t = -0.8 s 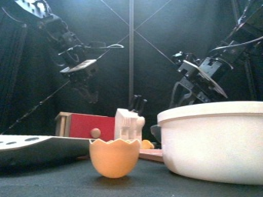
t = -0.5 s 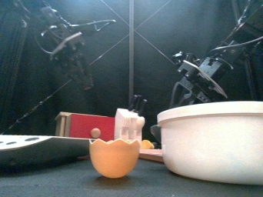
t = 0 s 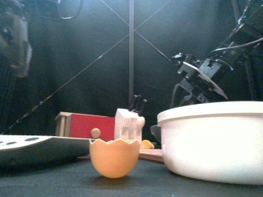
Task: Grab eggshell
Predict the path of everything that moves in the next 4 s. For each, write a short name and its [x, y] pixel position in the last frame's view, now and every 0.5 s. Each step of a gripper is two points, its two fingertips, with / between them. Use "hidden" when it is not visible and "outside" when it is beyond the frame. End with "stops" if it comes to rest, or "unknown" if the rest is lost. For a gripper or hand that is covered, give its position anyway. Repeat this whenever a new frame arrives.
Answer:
right gripper: [169, 118]/[175, 121] [167, 123]/[172, 125] [160, 125]/[165, 127] [158, 125]/[163, 127] [158, 125]/[163, 127] [158, 125]/[163, 127] [158, 125]/[163, 128] [158, 126]/[162, 128] [156, 126]/[161, 129]

